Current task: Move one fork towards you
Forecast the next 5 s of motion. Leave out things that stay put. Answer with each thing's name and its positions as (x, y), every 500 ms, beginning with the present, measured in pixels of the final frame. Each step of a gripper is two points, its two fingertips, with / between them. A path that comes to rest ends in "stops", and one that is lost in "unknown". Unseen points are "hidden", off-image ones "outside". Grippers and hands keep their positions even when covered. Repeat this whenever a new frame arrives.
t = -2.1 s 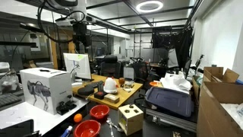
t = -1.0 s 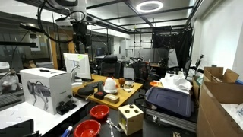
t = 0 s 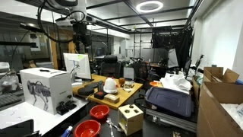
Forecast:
gripper: (87, 53)/(79, 50) (87, 53)/(79, 50) (87, 53)/(79, 51) (91, 55)/(83, 54) (100, 62)/(92, 61) (107, 70)/(100, 68) (115, 79)/(107, 77) (116, 91)/(108, 88) (117, 98)/(109, 94) (115, 107)/(107, 101) (114, 115)/(107, 109)

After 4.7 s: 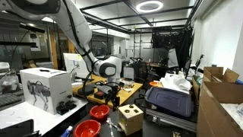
gripper: (114, 111)/(107, 105) (116, 117)/(108, 112) (119, 121)/(110, 115) (119, 125)/(110, 119) (116, 121)/(108, 115) (113, 117)/(104, 111) (111, 120)/(101, 115) (111, 122)/(102, 117) (113, 124)/(103, 119) (112, 126)/(102, 121) (112, 128)/(102, 124)

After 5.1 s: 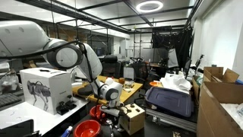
gripper: (112, 128)/(102, 124) (113, 128)/(103, 125) (116, 129)/(108, 126) (115, 127)/(114, 126) (117, 128)/(110, 126) (118, 130)/(108, 126) (117, 130)/(107, 126) (116, 128)/(107, 124) (116, 127)/(106, 123) (113, 128)/(104, 123) (112, 131)/(103, 126)

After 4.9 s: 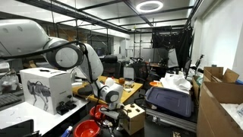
silver fork: (110, 129) (110, 129) (110, 129) (110, 129) (110, 129) (111, 128) (112, 126) (112, 120) (110, 113) (107, 109) (105, 105)
gripper: (112, 130)/(103, 125) (113, 133)/(103, 128) (114, 132)/(104, 127) (115, 134)/(104, 129) (113, 135)/(106, 132) (111, 133)/(110, 133) (113, 133)/(113, 133) (118, 124)/(118, 124) (115, 115)/(115, 115) (110, 113)/(110, 113) (107, 108)/(107, 108)

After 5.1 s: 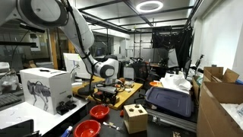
silver fork: (105, 105) (102, 104) (101, 108) (99, 114) (98, 120) (98, 124) (96, 127) (95, 130) (94, 132) (94, 134) (94, 135)
gripper: (107, 107)/(107, 107) (105, 105)/(105, 105) (102, 111)/(102, 111) (98, 118)/(98, 118) (97, 125)/(97, 125) (96, 127)/(96, 127) (93, 131)/(93, 131) (93, 129)/(93, 129) (91, 132)/(91, 132) (90, 135)/(90, 135) (90, 135)/(90, 135)

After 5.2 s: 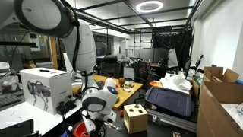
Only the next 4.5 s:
gripper: (91, 135)/(91, 135) outside/(92, 134) outside/(93, 128) (102, 135)/(96, 123) (108, 123)/(101, 114) (108, 109)/(101, 102) (103, 98)/(95, 92) (100, 90)/(92, 85) (100, 86)/(91, 81) (101, 86)/(92, 82)

